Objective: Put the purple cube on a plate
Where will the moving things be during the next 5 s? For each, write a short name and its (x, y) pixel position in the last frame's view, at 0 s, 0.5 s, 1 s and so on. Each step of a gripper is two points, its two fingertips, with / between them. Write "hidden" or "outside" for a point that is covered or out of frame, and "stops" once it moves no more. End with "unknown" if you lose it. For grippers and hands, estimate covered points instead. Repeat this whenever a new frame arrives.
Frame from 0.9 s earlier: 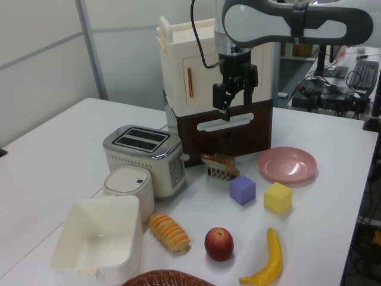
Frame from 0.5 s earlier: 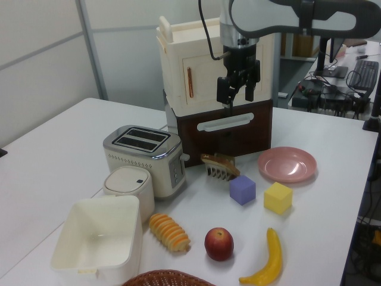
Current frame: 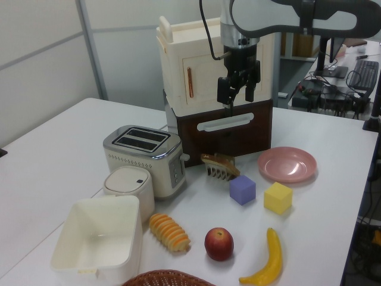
gripper: (249, 102)/(230, 115) (249, 102)/(231, 116) (250, 103)/(234, 117) (253, 123)/(234, 137) (268, 139)/(248, 151) (271, 153)/(252, 165) (268, 154)/(249, 168) (263, 156)/(245, 169) (254, 165)/(235, 179) (251, 172)/(234, 187) (251, 177)/(234, 191)

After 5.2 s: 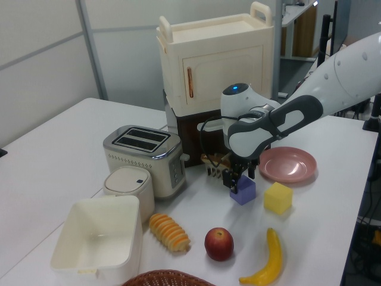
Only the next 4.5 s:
purple cube: (242, 190) (244, 188) (249, 154) (270, 146) (282, 144) (281, 151) (274, 161) stops
gripper: (251, 178)/(235, 192) (248, 182)/(237, 191) (255, 146)/(244, 154) (276, 141)/(264, 147) (291, 139)/(278, 144) (294, 139)/(274, 148) (294, 138)/(272, 148) (273, 104)/(251, 115) (239, 119)/(218, 131) (226, 125)/(205, 138)

